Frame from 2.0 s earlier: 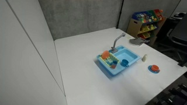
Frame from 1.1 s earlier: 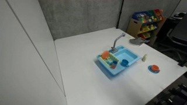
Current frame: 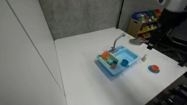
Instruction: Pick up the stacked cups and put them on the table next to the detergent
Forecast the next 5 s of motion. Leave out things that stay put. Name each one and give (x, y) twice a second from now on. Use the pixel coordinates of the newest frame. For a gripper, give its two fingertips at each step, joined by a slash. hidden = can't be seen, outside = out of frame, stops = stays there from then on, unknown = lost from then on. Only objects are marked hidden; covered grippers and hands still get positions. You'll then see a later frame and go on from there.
gripper: (157, 42)/(150, 49) (148, 47)/(139, 52) (148, 48)/(138, 53) (147, 50)/(138, 55) (139, 51)/(130, 55) (130, 52)/(122, 56) (126, 56)/(118, 59) (124, 56)/(117, 60) (124, 57)/(116, 60) (124, 58)/(116, 61) (124, 58)/(116, 62)

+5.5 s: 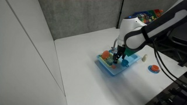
stacked blue and orange cups: (115, 64) (115, 64) (115, 65) (115, 64) (115, 63) (116, 60) (122, 55) (128, 51) (134, 49) (141, 50) (147, 51)
gripper: (123, 59)/(116, 62) (122, 60)/(116, 63) (119, 62)/(118, 63) (118, 61)/(117, 61) (118, 60)/(117, 60) (119, 58)/(119, 58) (125, 52)/(125, 53) (131, 48)/(131, 48) (137, 47)/(136, 47) (144, 48)/(144, 48) (153, 49)/(152, 49)

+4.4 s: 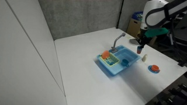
stacked blue and orange cups: (139, 50) (146, 51) (151, 52) (150, 53) (150, 53) (150, 53) (151, 52) (152, 51) (151, 50) (147, 50) (145, 51)
gripper: (142, 48)/(142, 48) (151, 49)/(151, 49) (155, 51)/(155, 51) (154, 51)/(153, 51) (154, 52)/(153, 52) (153, 52)/(152, 52) (154, 52)/(154, 52) (156, 50)/(155, 50) (154, 49)/(154, 49) (150, 49)/(150, 49) (148, 50)/(148, 50)

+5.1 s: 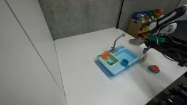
stacked blue and orange cups: (145, 51) (144, 51) (144, 54) (144, 55) stops
gripper: (148, 50)/(148, 50) (147, 51)/(147, 51) (147, 53)/(146, 53) (148, 54)/(145, 53) (149, 52)/(142, 50) (149, 48)/(140, 47) (151, 44)/(141, 43) (158, 39)/(146, 40) (161, 33)/(150, 35) (168, 25)/(158, 28) (176, 17)/(166, 21)

